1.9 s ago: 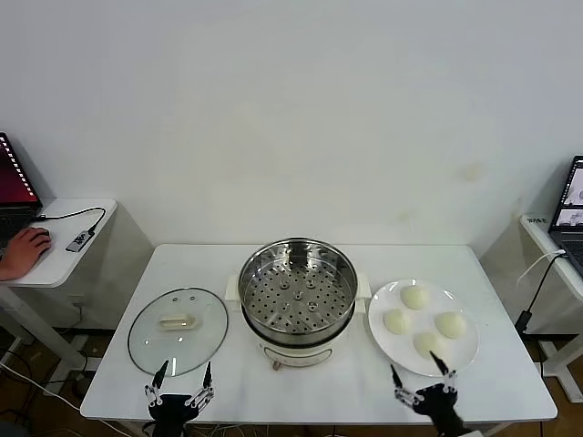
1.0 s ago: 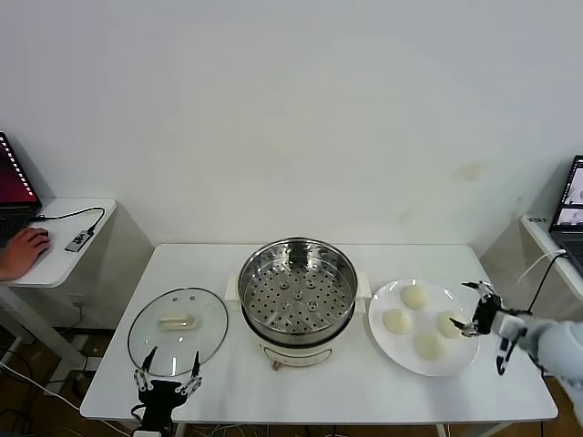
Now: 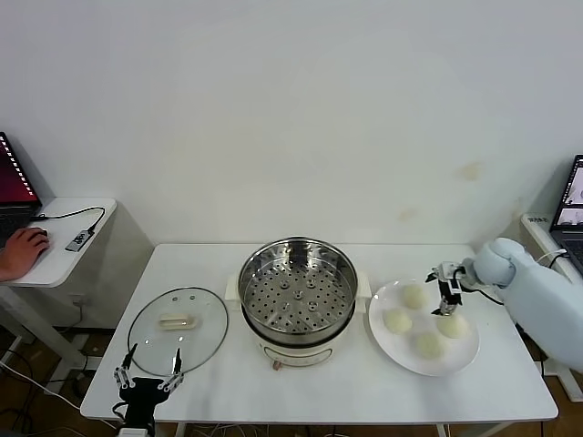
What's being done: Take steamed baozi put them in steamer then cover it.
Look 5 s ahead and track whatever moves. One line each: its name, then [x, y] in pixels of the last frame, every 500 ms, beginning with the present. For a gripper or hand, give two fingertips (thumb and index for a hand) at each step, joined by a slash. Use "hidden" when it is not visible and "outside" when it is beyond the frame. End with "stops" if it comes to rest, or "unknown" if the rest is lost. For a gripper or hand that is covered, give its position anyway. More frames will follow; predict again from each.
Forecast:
white baozi: [414, 297] [414, 297] [416, 293] [422, 284] [404, 252] [346, 235] [300, 249] [293, 261] stops
robot's left gripper: [137, 343]/[179, 348] [133, 343]/[176, 347] [132, 342]/[175, 346] [132, 342]/[175, 345] [132, 338]/[175, 342] [125, 337]/[169, 340] [121, 334]/[166, 337] [120, 333]/[165, 336] [120, 332]/[165, 335] [121, 328]/[166, 331] [119, 321]/[164, 325]
robot's right gripper: [423, 282]/[428, 312] [418, 285]/[422, 311] [417, 286]/[420, 307] [424, 272]/[429, 294] [393, 224]/[399, 247] [316, 223]/[328, 246] [285, 248]/[304, 264] [285, 257]/[306, 268] [282, 252]/[311, 266] [322, 230]/[344, 257] [396, 253]/[409, 287]

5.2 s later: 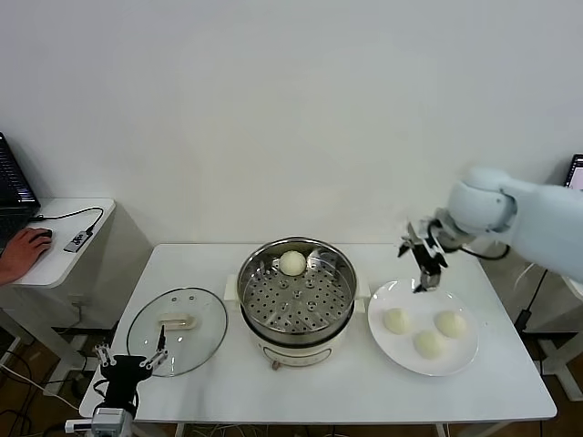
white baozi: [397, 321] [397, 321] [397, 321] [398, 321] [401, 317] [397, 279] [350, 256] [297, 266] [271, 283] [266, 289] [266, 289]
robot's left gripper: [120, 320]/[164, 324] [113, 322]/[158, 326] [111, 325]/[156, 328] [110, 324]/[155, 328] [109, 323]/[155, 326] [114, 317]/[159, 320] [112, 314]/[157, 317] [106, 314]/[152, 316] [106, 314]/[152, 316] [105, 313]/[151, 315] [110, 309]/[156, 311]
robot's right gripper: [409, 270]/[420, 304] [414, 296]/[424, 328] [400, 306]/[409, 336] [400, 310]/[406, 335] [405, 306]/[411, 327] [403, 257]/[407, 280] [340, 239]/[344, 263] [291, 260]/[294, 283] [272, 275]/[273, 298] [274, 267]/[275, 298] [325, 248]/[328, 280]

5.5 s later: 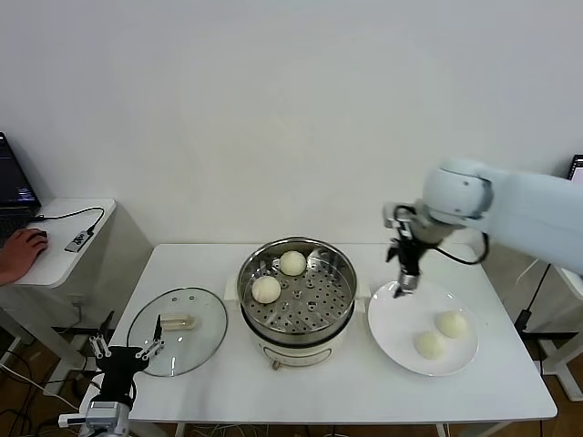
white baozi: [429, 345] [429, 345] [429, 345] [429, 345] [430, 344] [428, 329] [410, 272] [338, 260] [313, 275] [302, 296] [293, 312]
robot's left gripper: [114, 310]/[160, 314] [107, 315]/[154, 317] [109, 317]/[155, 320] [105, 318]/[152, 320] [105, 318]/[151, 320] [105, 316]/[152, 318] [108, 312]/[154, 315] [102, 312]/[149, 314] [99, 312]/[147, 313] [94, 312]/[142, 313] [94, 311]/[142, 312]
robot's right gripper: [402, 271]/[406, 305] [434, 309]/[441, 342] [446, 335]/[458, 369] [434, 332]/[445, 365] [430, 334]/[438, 358] [433, 326]/[439, 344] [405, 255]/[410, 274] [323, 248]/[335, 267] [288, 287]/[306, 302] [286, 307]/[307, 317] [284, 296]/[318, 311]

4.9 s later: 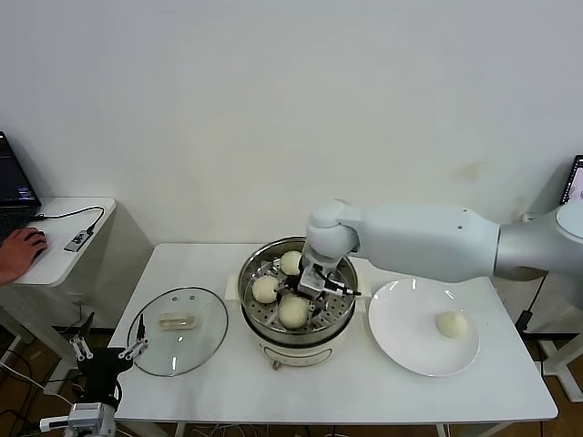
white baozi: [451, 324] [451, 324] [451, 324] [451, 324] [451, 324] [454, 320] [457, 315] [443, 289] [390, 251] [340, 250] [331, 263]
robot's left gripper: [94, 312]/[143, 313] [93, 306]/[142, 308] [105, 303]/[152, 306] [107, 306]/[154, 309] [102, 308]/[149, 311] [104, 308]/[150, 312] [103, 308]/[150, 311] [106, 303]/[153, 307] [108, 301]/[154, 304] [104, 304]/[151, 306] [101, 305]/[148, 307]
robot's right gripper: [282, 303]/[314, 317] [327, 256]/[354, 282] [412, 261]/[428, 293] [457, 295]/[469, 328] [461, 306]/[471, 338] [451, 311]/[459, 338] [454, 313]/[460, 334] [446, 280]/[452, 300] [380, 232]/[384, 254] [327, 244]/[328, 266] [319, 267]/[320, 288]

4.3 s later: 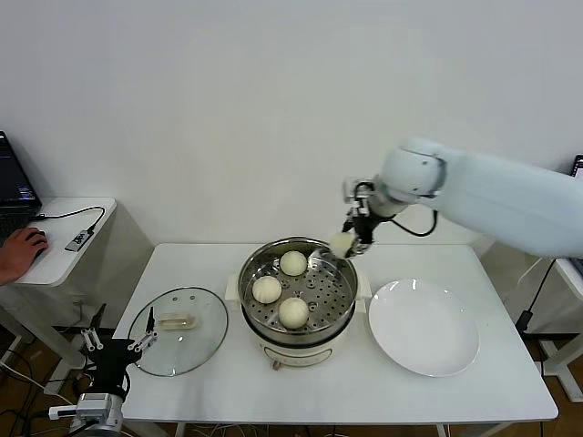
white baozi: [343, 245] [335, 258] [326, 271] [317, 284] stops
robot's left gripper: [106, 303]/[153, 305] [101, 305]/[149, 307] [101, 305]/[148, 307] [102, 304]/[149, 307] [113, 305]/[159, 308] [127, 304]/[172, 307] [126, 314]/[166, 327] [147, 321]/[164, 344] [163, 302]/[172, 324] [166, 293]/[173, 315] [168, 289]/[175, 310]
robot's right gripper: [342, 236]/[344, 258] [319, 259]/[320, 280] [320, 271]/[321, 295] [330, 255]/[330, 287] [336, 233]/[324, 267] [358, 223]/[330, 249] [488, 278]/[446, 284] [568, 316]/[516, 309] outside/[530, 327] outside/[531, 335] [575, 349]/[521, 340]

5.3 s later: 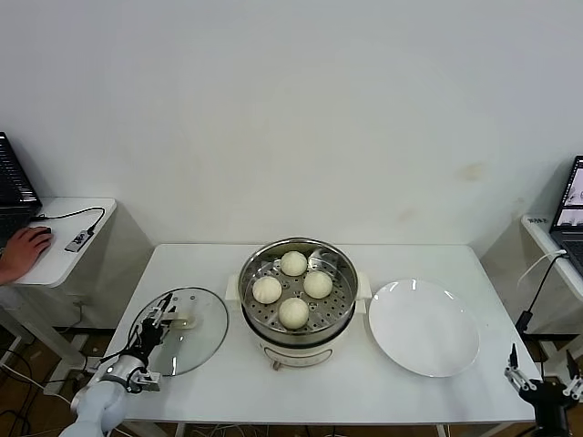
glass lid with cream handle: [178, 331] [172, 327] [157, 317] [149, 294] [200, 279] [252, 276] [285, 280] [293, 283] [297, 285] stops
human hand: [13, 240]/[32, 227] [13, 240]/[31, 227] [14, 239]/[32, 227] [14, 239]/[33, 227] [12, 240]/[30, 227] [5, 243]/[20, 230] [6, 243]/[22, 229] outside outside outside outside
robot's left gripper: [171, 291]/[175, 306] [171, 299]/[172, 302] [153, 286]/[154, 288] [138, 256]/[140, 258] [190, 240]/[192, 243] [244, 234]/[245, 237] [282, 240]/[283, 243] [294, 243]/[294, 246] [297, 246]/[297, 248] [297, 249]/[298, 252] [293, 244]/[296, 264]
robot's right gripper: [569, 351]/[516, 343] [566, 351]/[514, 344] [555, 345]/[504, 340] [539, 341]/[489, 338] [515, 338]/[469, 336] [505, 339]/[461, 338] [501, 341]/[458, 340] [498, 341]/[455, 341] [497, 343]/[454, 343] stops

